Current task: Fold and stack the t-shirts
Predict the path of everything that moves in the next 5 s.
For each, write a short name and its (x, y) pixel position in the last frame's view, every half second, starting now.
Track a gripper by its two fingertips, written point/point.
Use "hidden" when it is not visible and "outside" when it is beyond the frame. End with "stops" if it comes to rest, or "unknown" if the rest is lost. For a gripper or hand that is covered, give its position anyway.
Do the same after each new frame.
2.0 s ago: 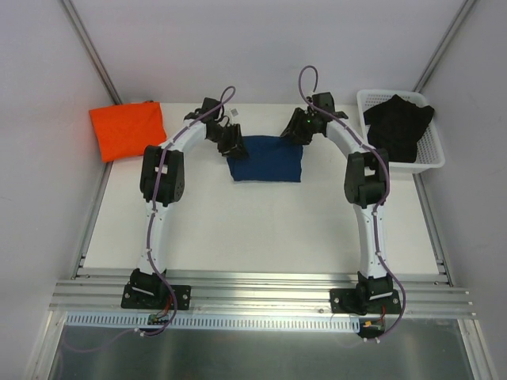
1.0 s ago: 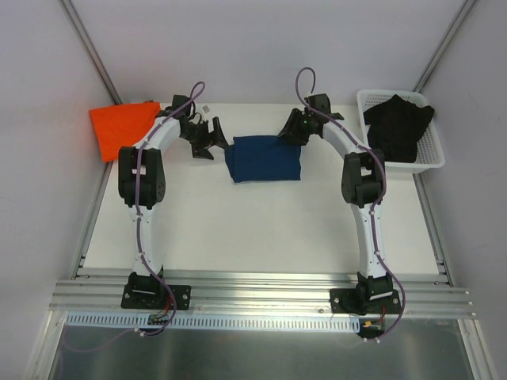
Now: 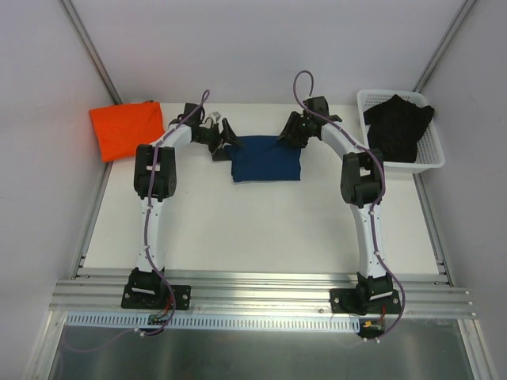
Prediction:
navy blue t-shirt: (265, 158) (269, 161) (246, 149) (200, 130) (168, 117) (148, 108) (131, 106) (129, 108) (140, 113) (127, 114) (117, 117)
robot's left gripper: (234, 159)/(244, 147) (244, 162)/(245, 160) (225, 148)/(227, 147) (180, 125)/(182, 124) (147, 110)/(149, 109) (125, 100)/(128, 99) (97, 99)/(100, 98) (104, 101)/(107, 100) (115, 108)/(117, 107) (89, 106)/(92, 105) (102, 110)/(104, 109)
robot's right gripper: (278, 141)/(287, 145) (277, 141)/(286, 146) (280, 127)/(291, 131) (294, 121)/(306, 124) (290, 122)/(302, 125) (288, 124)/(300, 127) (287, 124)/(299, 127) (287, 128)/(299, 131) (287, 132)/(299, 135) (284, 132)/(296, 135) (283, 132)/(295, 135)

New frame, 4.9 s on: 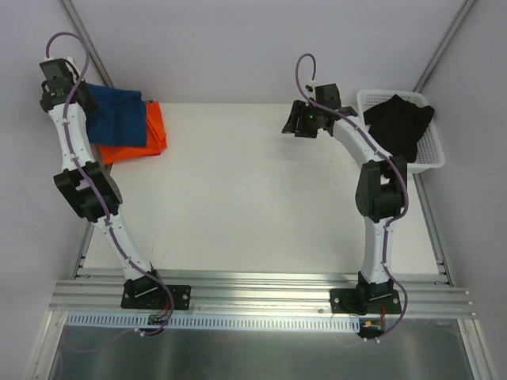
navy blue t-shirt: (116, 116) (124, 120) (173, 117) (160, 118) (152, 117) (159, 115) (127, 125) (130, 130) stops
robot's left gripper: (93, 109)/(96, 108) (124, 113)/(126, 113) (183, 103)/(185, 103) (169, 99)/(172, 98) (132, 104)/(134, 104) (139, 100)/(141, 100) (97, 117)/(100, 116) (105, 131)/(107, 130) (99, 124)/(101, 123) (86, 133)/(111, 126) (114, 116)/(143, 113)
robot's right gripper: (283, 132)/(295, 135) (283, 131)/(295, 134) (283, 131)/(295, 134) (283, 132)/(295, 135) (276, 136)/(288, 138) (275, 136)/(287, 138) (274, 136)/(287, 139) (274, 144)/(286, 146) (273, 142)/(285, 144) stops

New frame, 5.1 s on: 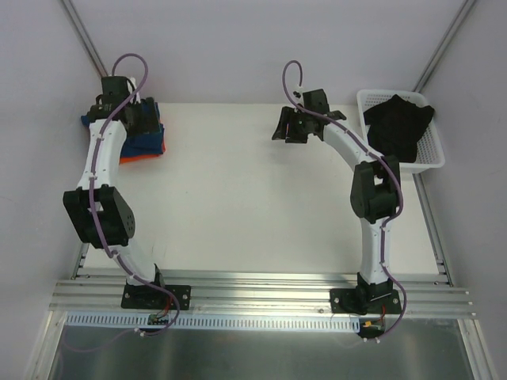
robot's left gripper: (129, 135)/(156, 131) (151, 157)/(171, 151) (146, 142)/(166, 137) (140, 114)/(161, 110) (139, 97)/(161, 95) (137, 131)/(155, 128) (146, 146)/(162, 142) (141, 132)/(157, 128) (139, 114)/(155, 111) (146, 109)/(163, 109) (133, 96)/(159, 95)
robot's right gripper: (273, 138)/(286, 141) (277, 142)/(289, 144) (281, 141)/(294, 144) (280, 141)/(294, 143) (279, 141)/(293, 143) (281, 140)/(295, 142) (283, 139)/(297, 142) (286, 138)/(299, 141) (285, 139)/(299, 142) (283, 150)/(297, 152) (285, 143)/(302, 144)

